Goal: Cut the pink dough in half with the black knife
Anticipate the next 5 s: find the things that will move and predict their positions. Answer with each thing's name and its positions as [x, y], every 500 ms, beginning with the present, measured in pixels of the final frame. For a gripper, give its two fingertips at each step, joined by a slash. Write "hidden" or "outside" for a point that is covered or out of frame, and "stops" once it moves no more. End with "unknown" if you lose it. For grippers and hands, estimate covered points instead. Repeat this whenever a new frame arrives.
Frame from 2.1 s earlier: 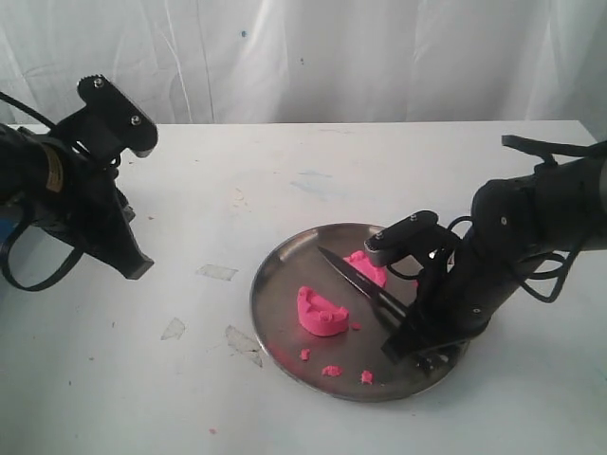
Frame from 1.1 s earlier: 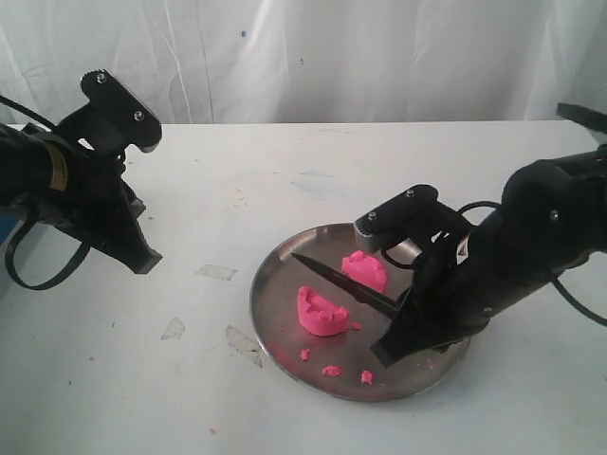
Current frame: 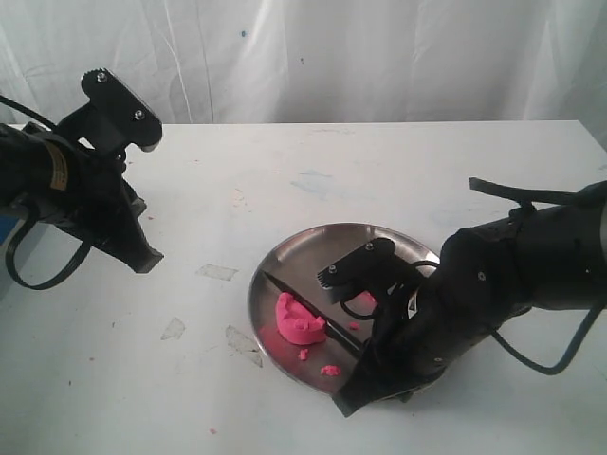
black knife: [336, 331] [369, 284] [402, 237] [401, 262] [399, 282] [398, 283] [398, 288] [398, 294] stops
robot's right gripper: [366, 384]/[379, 373] [350, 345]/[364, 336] [415, 290]/[430, 286] [418, 321]/[433, 316] [417, 336]/[432, 332] [416, 335]/[431, 331] [406, 335]/[434, 329] [401, 335]/[438, 327] [459, 258]/[492, 257] [594, 234]/[595, 234] outside

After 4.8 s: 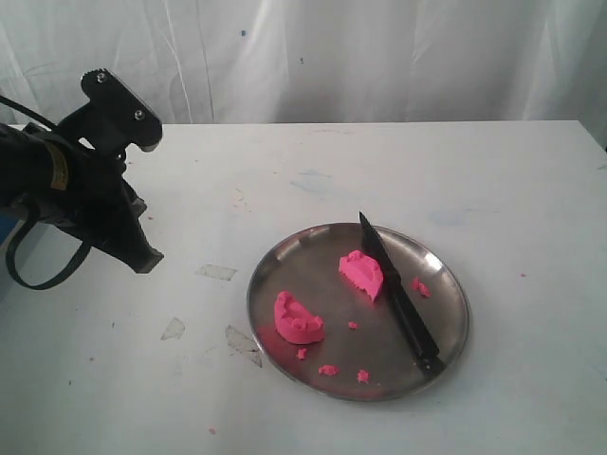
robot's left gripper: [135, 207]/[138, 209] [133, 208]/[136, 211] [133, 208]/[136, 211] [133, 208]/[136, 211] [134, 208]/[137, 210] [135, 207]/[138, 209] outside outside outside outside outside

